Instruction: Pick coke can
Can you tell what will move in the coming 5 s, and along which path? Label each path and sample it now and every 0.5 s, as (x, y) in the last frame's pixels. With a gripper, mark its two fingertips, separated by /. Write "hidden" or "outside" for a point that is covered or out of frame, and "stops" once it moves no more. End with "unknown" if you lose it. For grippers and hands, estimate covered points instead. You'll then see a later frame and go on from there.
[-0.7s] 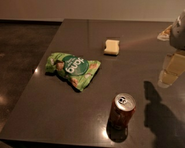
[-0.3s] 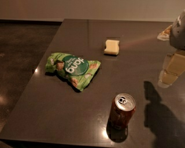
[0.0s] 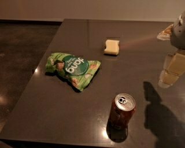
red coke can: (122, 112) (122, 112) (122, 112) (122, 112) (122, 112) (122, 112) (122, 112) (122, 112) (121, 111) (121, 108) (123, 101)
robot gripper: (158, 37)/(162, 86) (159, 44)/(167, 94) (153, 53)/(165, 105) (143, 63)/(159, 117) (136, 71)/(154, 127) (129, 77)/(148, 135) (123, 78)/(140, 138) (118, 82)/(132, 137) (116, 89)/(124, 127) (116, 92)/(119, 119) (117, 85)/(120, 112)

